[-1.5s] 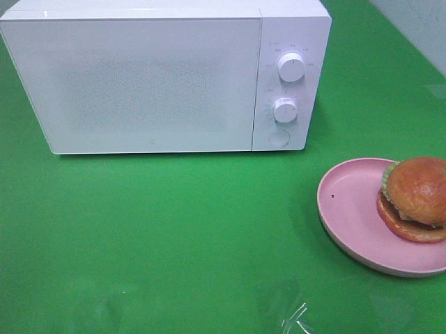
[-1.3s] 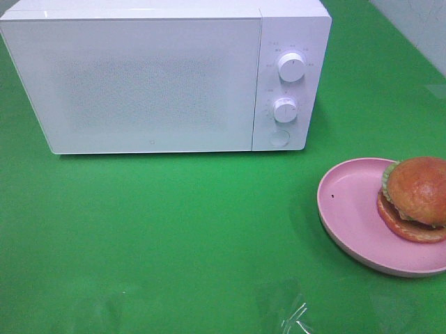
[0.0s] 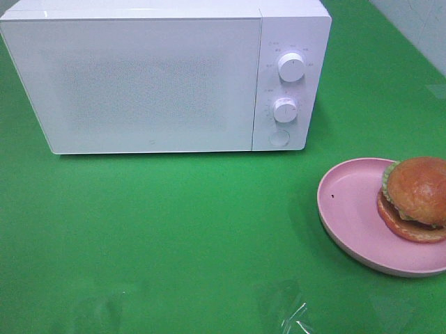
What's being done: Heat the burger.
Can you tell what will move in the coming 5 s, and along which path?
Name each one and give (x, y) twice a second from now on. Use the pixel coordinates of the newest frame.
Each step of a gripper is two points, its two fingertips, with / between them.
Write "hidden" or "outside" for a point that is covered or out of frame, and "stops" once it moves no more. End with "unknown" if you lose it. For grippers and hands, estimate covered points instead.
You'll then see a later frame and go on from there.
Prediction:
right gripper: outside outside outside (286, 134)/(289, 128) (264, 139)/(267, 134) (257, 137)/(259, 133) (260, 131)/(261, 128) (263, 127)/(263, 124) (268, 129)/(268, 126) (273, 132)/(273, 129) (277, 135)/(277, 132)

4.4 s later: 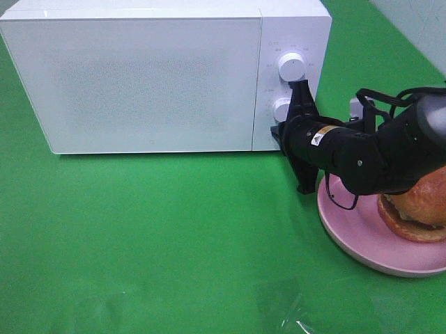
white microwave door: (141, 86) (141, 86) (140, 87) (139, 89) (138, 91) (112, 121) (84, 147) (66, 159) stops
right gripper: (272, 131)/(272, 128) (276, 134)/(276, 132) (278, 136)/(278, 133) (278, 137)/(278, 134) (278, 138)/(278, 135) (275, 138)/(275, 135) (273, 131)/(273, 128) (273, 115)/(273, 112) (267, 117)/(269, 113) (271, 120)/(275, 115) (300, 147)/(319, 141)

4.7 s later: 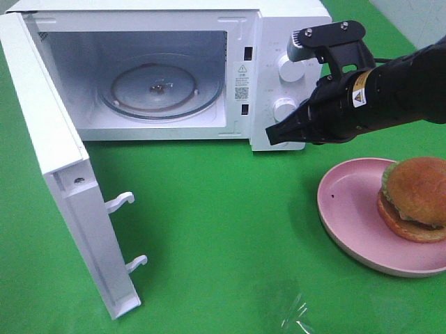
pink plate: (390, 216) (390, 216) (390, 216) (391, 216) (397, 215) (405, 212) (407, 208) (392, 204) (340, 193) (288, 181) (241, 178)
burger: (417, 199) (417, 199) (417, 199) (417, 199) (422, 199) (428, 196) (426, 191) (405, 182) (345, 161) (285, 139) (232, 132)
right gripper: (293, 122)/(297, 118) (307, 168)/(338, 161) (310, 207)/(353, 196) (308, 239)/(355, 225) (323, 236)/(350, 227) (338, 231)/(349, 225) (347, 234)/(355, 227) (345, 242)/(353, 234) (324, 238)/(329, 230) (303, 234)/(305, 227) (278, 234)/(278, 226)

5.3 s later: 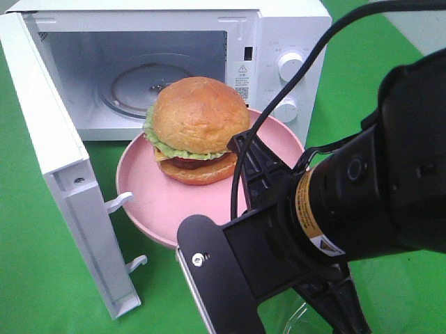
pink plate: (211, 180) (220, 161) (203, 146) (168, 134) (161, 118) (164, 100) (167, 91) (169, 95) stops
burger: (198, 131) (209, 115) (192, 104) (158, 99) (154, 86) (162, 70) (170, 62) (174, 66) stops
right gripper: (259, 235)/(259, 227) (263, 210)/(263, 203) (244, 188)/(244, 181) (206, 170)/(206, 164) (190, 150)/(190, 144) (180, 128)/(180, 122) (173, 116)/(173, 110) (170, 123)/(173, 115) (166, 130)/(176, 114) (156, 133)/(186, 109) (152, 131)/(190, 108)

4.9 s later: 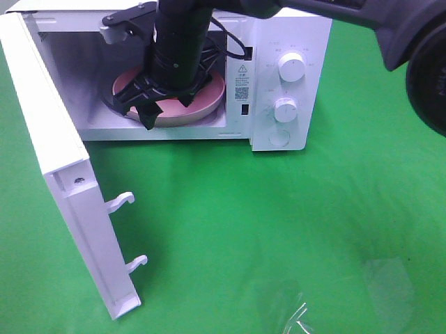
right gripper: (149, 129)/(187, 105) (168, 148)/(208, 125) (189, 153)/(233, 129) (317, 132)/(369, 115) outside outside outside outside outside outside outside

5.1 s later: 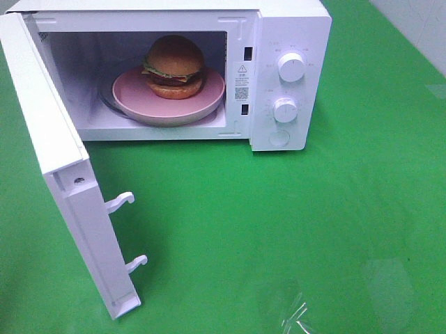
white microwave door: (66, 159) (66, 159) (66, 159) (66, 159) (66, 159) (74, 155) (93, 137) (119, 110) (139, 89) stops
left gripper: outside outside outside outside (19, 145)/(18, 153) (38, 137)/(38, 145) (75, 121)/(77, 129) (122, 102)/(124, 108) (162, 85)/(165, 90) (176, 74)/(179, 80) (190, 64)/(193, 69)

